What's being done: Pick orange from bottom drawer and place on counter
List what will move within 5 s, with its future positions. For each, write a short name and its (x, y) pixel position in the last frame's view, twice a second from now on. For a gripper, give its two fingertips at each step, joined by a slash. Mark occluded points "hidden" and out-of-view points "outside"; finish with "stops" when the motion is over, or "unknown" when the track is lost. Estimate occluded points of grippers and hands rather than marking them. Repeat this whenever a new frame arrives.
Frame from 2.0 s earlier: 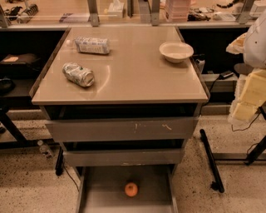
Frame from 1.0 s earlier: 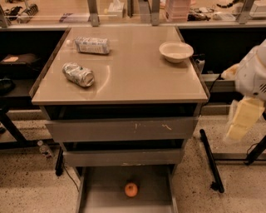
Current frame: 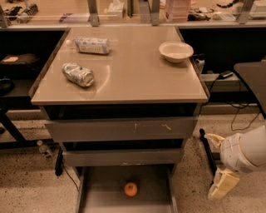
white gripper with yellow fingers: (205, 136)/(212, 198) (204, 140)/(207, 198) (199, 149)/(199, 201) (193, 161)/(188, 207) (187, 173)/(178, 211) (181, 172)/(173, 211) (176, 171)/(168, 211) (164, 169)/(160, 211) (153, 168)/(151, 207) (148, 168)/(146, 206) (145, 168)/(143, 206)

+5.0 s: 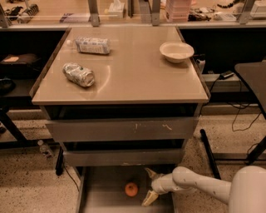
orange: (131, 190) (131, 190) (131, 190) (131, 190) (131, 190) (131, 191) (131, 191) (131, 192) (137, 192) (144, 190) (150, 188)
white gripper with yellow fingers: (145, 168)/(143, 206) (139, 170)/(137, 206) (133, 171)/(131, 206) (133, 173)/(130, 207) (130, 177)/(128, 204) (129, 181)/(128, 199) (129, 182)/(128, 199) (128, 183)/(127, 200) (134, 183)/(133, 201) (141, 181)/(140, 200) (147, 177)/(146, 198)

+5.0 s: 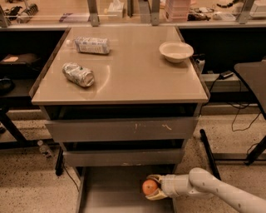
orange: (150, 188) (159, 180) (164, 173) (166, 169) (165, 169) (162, 162) (156, 145) (149, 113) (147, 89) (146, 84) (143, 72)
white gripper with yellow fingers: (147, 177)/(146, 198) (155, 169)/(155, 191) (160, 162)/(160, 185) (161, 158)/(162, 182) (159, 156)/(161, 182) (155, 149)/(158, 177) (148, 130)/(152, 161) (141, 97)/(145, 129) (140, 72)/(142, 105) (139, 69)/(141, 100) (137, 58)/(139, 87)

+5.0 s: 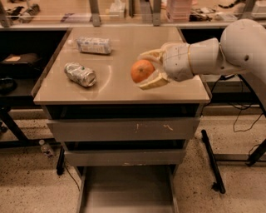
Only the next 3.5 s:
orange: (143, 72) (134, 54) (132, 50) (133, 52) (133, 60) (134, 65) stops
white gripper with yellow fingers: (137, 58)/(139, 87) (130, 42)/(129, 67) (129, 39)/(127, 62) (131, 42)/(127, 64) (132, 50)/(127, 72) (133, 55)/(127, 77) stops

